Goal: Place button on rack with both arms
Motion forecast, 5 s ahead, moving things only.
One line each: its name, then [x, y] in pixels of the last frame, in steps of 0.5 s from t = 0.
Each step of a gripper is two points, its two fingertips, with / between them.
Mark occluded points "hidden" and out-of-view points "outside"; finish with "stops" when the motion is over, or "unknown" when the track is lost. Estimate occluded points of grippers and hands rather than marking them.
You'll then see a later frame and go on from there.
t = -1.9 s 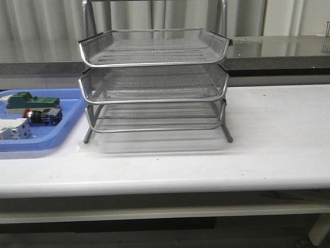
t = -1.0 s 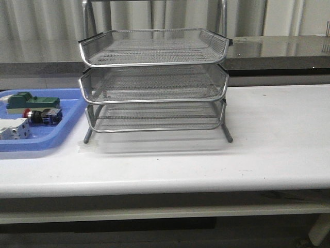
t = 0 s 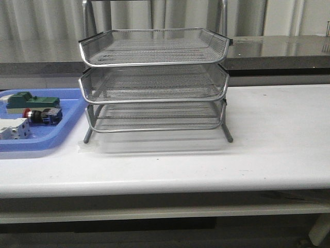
robot's right gripper: outside outside outside [259, 76]/[288, 95] [230, 67]/[256, 83] [228, 72]/[253, 88] [226, 56]/[248, 75] [219, 78]/[239, 98] [199, 89]/[217, 108] [194, 84]/[210, 102] [201, 94]/[208, 102]

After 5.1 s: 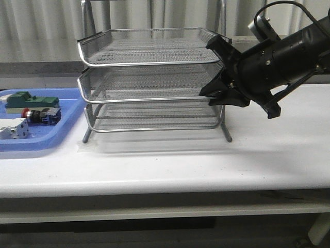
silver mesh tray: [153, 83] [152, 89] [152, 103] [151, 105] stops
robot's right gripper: [201, 94]/[208, 102] [204, 112]/[211, 120] [220, 137]/[228, 146] [220, 138]/[240, 157] [237, 97]/[264, 118] [280, 52]/[311, 71] outside outside outside stops

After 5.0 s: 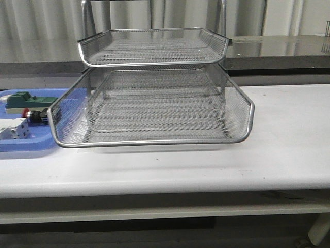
robot's left gripper: outside outside outside outside outside [16, 44]/[32, 54] [33, 79]/[44, 90] [39, 98]/[49, 109] [42, 105]/[50, 117] [43, 115]/[52, 127] [46, 117]/[50, 123]

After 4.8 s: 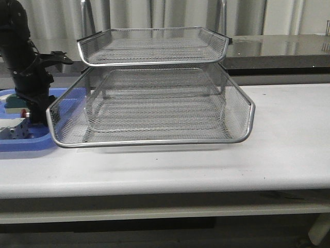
red push button switch: [41, 116] [40, 111] [32, 62] [17, 19] [42, 15] [122, 55] [148, 98] [151, 111] stops
robot's left gripper: [45, 117]/[51, 125] [44, 112]/[48, 118] [36, 66]/[44, 70] [8, 8]/[19, 12] [29, 14]/[38, 17] [128, 57]/[136, 62] [154, 98]/[162, 105] [151, 99]/[167, 112] [155, 79]/[175, 90] [104, 1]/[127, 5] outside

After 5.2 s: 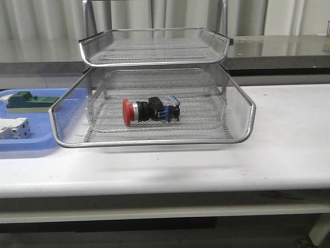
silver mesh tray: [152, 106] [152, 106] [152, 106] [152, 106] [152, 106] [152, 106] [152, 106] [152, 106] [152, 106] [152, 105] [152, 98]
red push button switch: [151, 111] [151, 111] [151, 111] [151, 111] [151, 111] [151, 111] [151, 111] [151, 111] [151, 111] [151, 109] [152, 103]
robot's right gripper: outside outside outside outside outside outside outside [256, 108]/[256, 108] [186, 190]/[186, 190] [173, 197]/[173, 197] [164, 183]/[164, 183]

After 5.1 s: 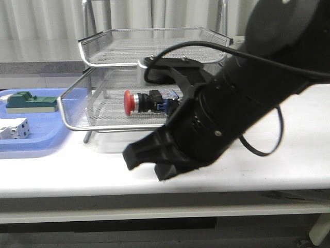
silver mesh tray: [153, 97] [153, 87] [153, 82] stops
red push button switch: [152, 102] [153, 91] [152, 85] stops
robot's right gripper: [159, 175]/[159, 175] [168, 135]/[168, 135] [179, 115]/[179, 115] [181, 105]/[181, 105] [273, 52]/[273, 52] outside outside outside outside outside outside

